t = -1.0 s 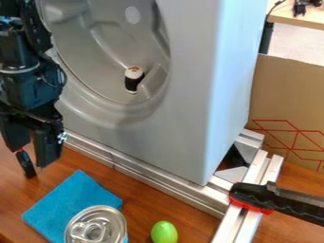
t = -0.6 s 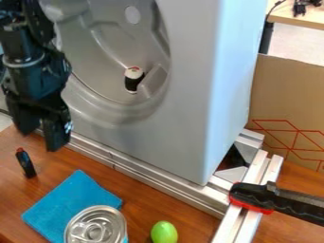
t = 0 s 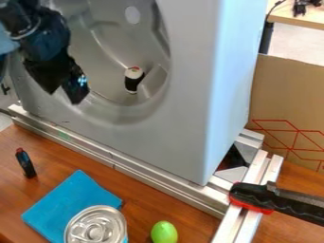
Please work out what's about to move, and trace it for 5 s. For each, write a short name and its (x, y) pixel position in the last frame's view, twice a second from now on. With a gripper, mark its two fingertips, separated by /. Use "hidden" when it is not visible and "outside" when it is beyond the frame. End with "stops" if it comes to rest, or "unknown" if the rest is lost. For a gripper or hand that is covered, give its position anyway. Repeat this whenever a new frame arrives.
black and white toy sushi roll: (134, 80) (134, 80) (134, 80) (134, 80) hidden hidden (134, 77) (131, 80) hidden (1, 141) (0, 174)
black robot gripper: (52, 92)/(77, 102) (72, 78)/(95, 84) (94, 78)/(115, 83) (104, 82)/(132, 90) (108, 83)/(132, 89) (111, 84)/(132, 88) (118, 84)/(133, 87) (119, 88)/(131, 91) (70, 89)/(86, 96) outside outside

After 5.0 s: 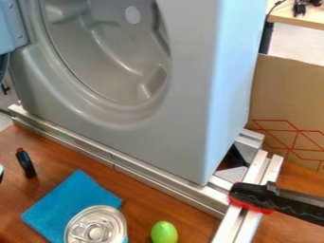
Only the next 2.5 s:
black and white toy sushi roll: (0, 174) (3, 183) (4, 193) (5, 196) stops

